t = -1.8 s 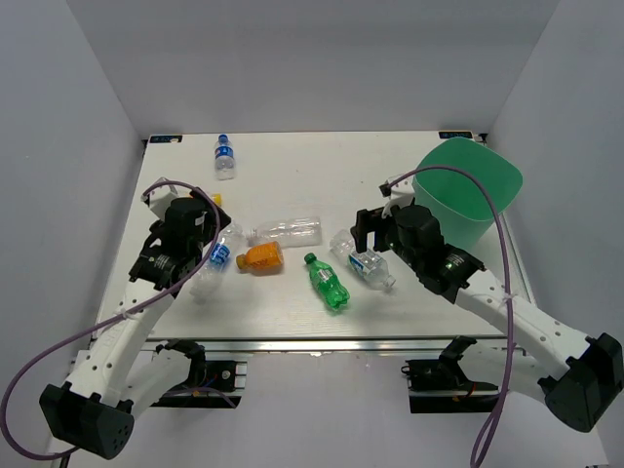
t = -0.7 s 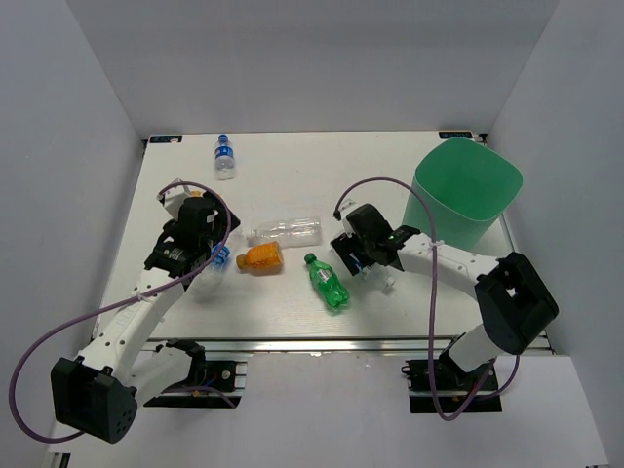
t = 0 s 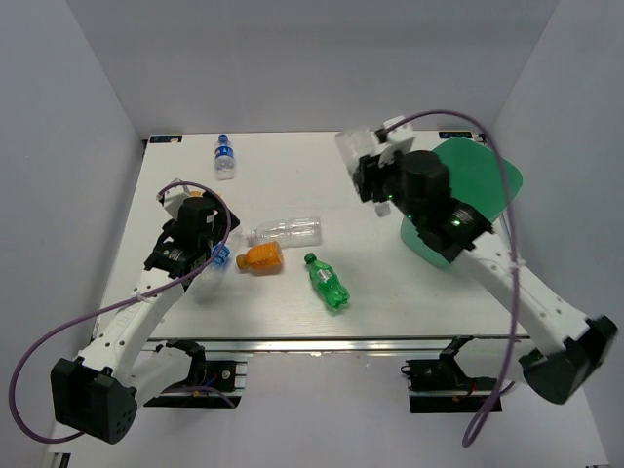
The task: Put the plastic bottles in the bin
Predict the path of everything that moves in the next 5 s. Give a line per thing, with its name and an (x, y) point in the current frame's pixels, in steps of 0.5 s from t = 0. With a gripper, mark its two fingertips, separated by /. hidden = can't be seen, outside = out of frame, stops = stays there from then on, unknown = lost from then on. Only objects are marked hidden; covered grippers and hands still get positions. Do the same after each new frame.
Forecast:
clear bottle with blue-green label: (363, 170) (416, 188) (452, 201) hidden hidden hidden hidden hidden hidden hidden hidden
green soda bottle: (328, 283) (328, 283) (328, 283) (328, 283) (326, 282) (404, 200) (461, 156) hidden hidden hidden hidden
orange juice bottle: (261, 257) (261, 257) (261, 257) (261, 257) (261, 257) (261, 257) (261, 257) (262, 255) (264, 246) stops
clear unlabelled bottle: (285, 233) (285, 233) (285, 233) (285, 233) (285, 233) (285, 233) (285, 233) (285, 232) (285, 225) stops
robot's left gripper: (203, 233)/(230, 214) (208, 231)/(234, 212) (213, 232)/(240, 215) (216, 236)/(242, 218) (218, 247)/(245, 229) (219, 257)/(245, 238) (227, 265)/(252, 246) (234, 276)/(256, 254) (242, 275)/(259, 250) (240, 259)/(258, 234) (248, 254)/(265, 234)
robot's right gripper: (357, 174)/(377, 166) (451, 143)/(483, 146) (414, 156)/(451, 150) (323, 255)/(348, 238) (316, 292)/(335, 279) (343, 210)/(361, 203) (454, 156)/(491, 163) (441, 162)/(479, 166) (424, 169)/(461, 168) (417, 171)/(454, 169) (402, 185)/(435, 182)

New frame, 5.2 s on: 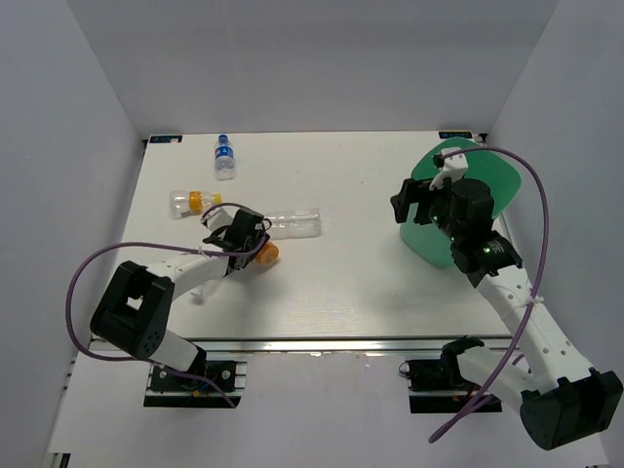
orange juice bottle: (260, 247) (267, 242) (274, 230) (312, 237) (330, 237) (340, 223) (376, 198) (436, 201) (436, 226) (438, 231) (438, 231)
clear unlabelled bottle: (284, 224) (284, 229) (283, 235) (282, 244) (282, 256) (281, 267) (279, 277) (279, 276) (278, 275) (276, 278) (278, 262)
green bin: (459, 201) (441, 209) stops
robot's left gripper: (248, 252)/(262, 236) (254, 242)/(271, 229) (260, 230)/(279, 222) (305, 221)/(319, 232) (324, 224)/(335, 242) (326, 221)/(336, 242) (295, 221)/(320, 227) (263, 262)/(291, 253) (242, 250)/(270, 236) (211, 253)/(236, 234) (196, 237)/(221, 217)
robot's right gripper: (392, 198)/(423, 193) (365, 228)/(388, 215) (390, 201)/(422, 195) (364, 191)/(390, 176) (331, 219)/(347, 204) (330, 217)/(336, 210) (385, 162)/(402, 160) (424, 163)/(464, 166) (352, 194)/(381, 170) (288, 273)/(297, 245) (281, 283)/(287, 265)

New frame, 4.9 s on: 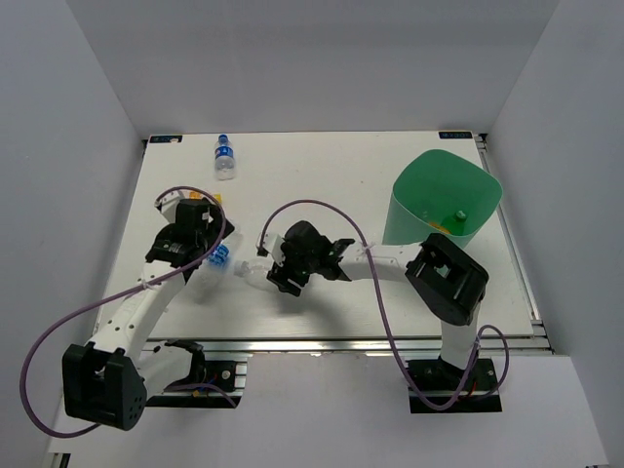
clear unlabelled bottle: (274, 278) (305, 185) (440, 145) (428, 200) (426, 198) hidden (423, 198) stops
large blue-label bottle with white cap: (216, 260) (216, 260) (215, 261) (217, 260) (223, 259) (258, 227) (307, 204) (331, 207) (360, 200) (424, 170) (435, 186)
robot's left gripper: (200, 245)/(225, 225) (191, 212)/(222, 201) (205, 237)/(235, 232) (205, 243)/(235, 238) (216, 242)/(235, 239) (259, 208)/(276, 205) (305, 178)/(318, 174) (323, 189)/(334, 186) (324, 188)/(346, 184) (228, 176)/(254, 157) (183, 210)/(204, 185)
robot's right gripper: (280, 288)/(287, 267) (305, 217)/(321, 199) (423, 158)/(455, 159) (433, 177)/(472, 182) (389, 198)/(420, 185) (355, 224)/(375, 204) (333, 233)/(351, 219) (316, 222)/(334, 210) (331, 209)/(344, 204) (409, 154)/(431, 155) (431, 170)/(467, 173)

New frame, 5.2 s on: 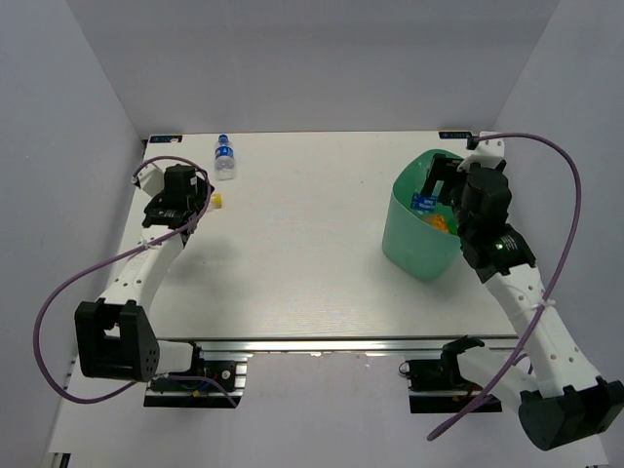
clear bottle with orange label and yellow cap: (195, 203) (195, 203) (196, 201) (206, 201) (253, 185) (254, 186) (254, 180) (372, 143) (451, 176) (452, 216) hidden
robot's left gripper: (181, 214)/(200, 188) (175, 220)/(186, 193) (184, 208)/(193, 183) (188, 208)/(196, 192) (240, 183)/(252, 170) (244, 185)/(255, 172) (230, 181)/(252, 162) (185, 170)/(212, 150) (196, 149)/(224, 141) (206, 153)/(232, 148) (216, 163)/(231, 160)
robot's right gripper: (430, 170)/(467, 174) (376, 190)/(403, 174) (364, 201)/(388, 180) (322, 229)/(341, 204) (278, 229)/(298, 208) (250, 217)/(270, 198) (255, 202)/(267, 194) (372, 161)/(388, 160) (422, 192)/(458, 197) (356, 161)/(385, 142) (323, 215)/(341, 191)

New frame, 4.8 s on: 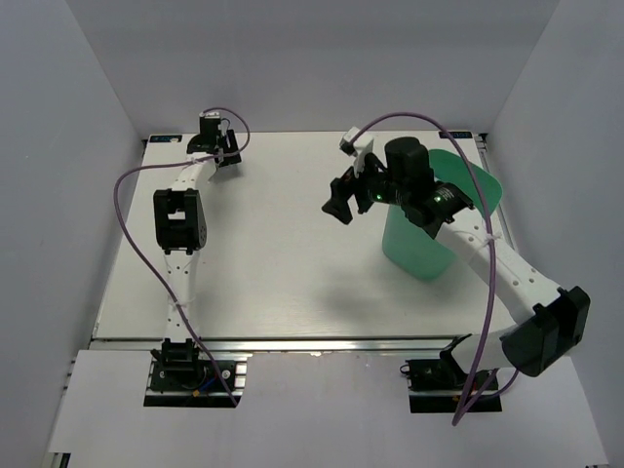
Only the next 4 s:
small blue-label bottle with blue cap: (222, 153) (251, 153) (293, 185) (309, 245) (311, 265) (312, 268) (320, 253) (383, 149) (435, 208)
robot's left gripper: (212, 164)/(234, 160) (222, 169)/(239, 165) (316, 213)/(330, 212) (306, 252)/(321, 250) (306, 279)/(322, 277) (311, 277)/(325, 278) (297, 247)/(323, 251) (216, 190)/(248, 172) (203, 193)/(233, 172)
robot's right gripper: (322, 207)/(341, 184) (321, 216)/(340, 195) (330, 249)/(345, 219) (346, 255)/(347, 220) (336, 274)/(324, 241) (317, 279)/(307, 250) (318, 262)/(315, 236) (364, 158)/(385, 139) (423, 180)/(459, 176)

